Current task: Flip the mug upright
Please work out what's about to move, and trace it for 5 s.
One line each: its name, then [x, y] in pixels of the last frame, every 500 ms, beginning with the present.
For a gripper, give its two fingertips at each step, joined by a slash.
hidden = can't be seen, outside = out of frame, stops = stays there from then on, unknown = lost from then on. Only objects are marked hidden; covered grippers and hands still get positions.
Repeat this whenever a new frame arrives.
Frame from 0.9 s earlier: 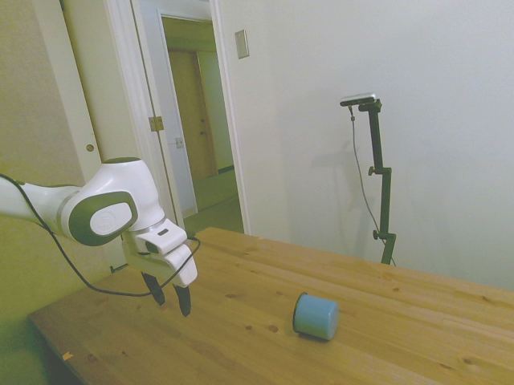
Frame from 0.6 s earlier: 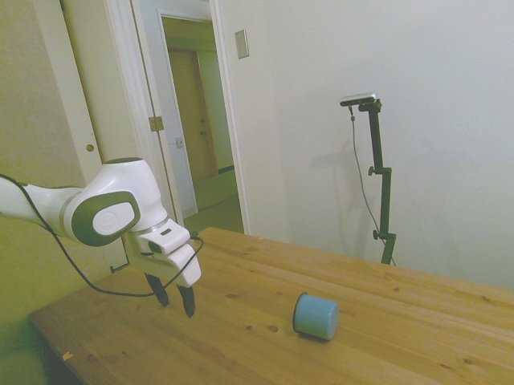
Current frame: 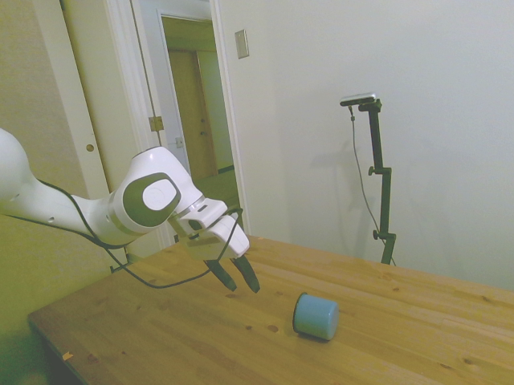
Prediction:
blue mug: [315, 317] [315, 317] [315, 317] [315, 317] [315, 317] [315, 317] [315, 317] [315, 317] [318, 317] [317, 313] [304, 286]
gripper: [252, 291]/[231, 288] [264, 288]/[245, 291] [291, 286]/[272, 295] [304, 287]/[288, 300] [317, 290]/[303, 305] [326, 295]/[313, 311] [333, 294]/[320, 311] [331, 292]/[320, 310] [327, 298]/[320, 309] [322, 301]/[320, 304] [321, 280]/[321, 280]

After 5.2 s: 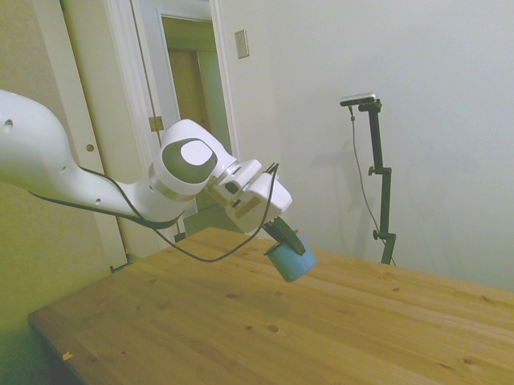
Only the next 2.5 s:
blue mug: [291, 257] [245, 263] [242, 279] [239, 283] [235, 286] [234, 287]
gripper: [308, 253]/[308, 253] [258, 261]/[258, 261] [256, 277]/[256, 277] [248, 285]/[248, 285] [247, 286]/[247, 286] [251, 289]/[246, 287]

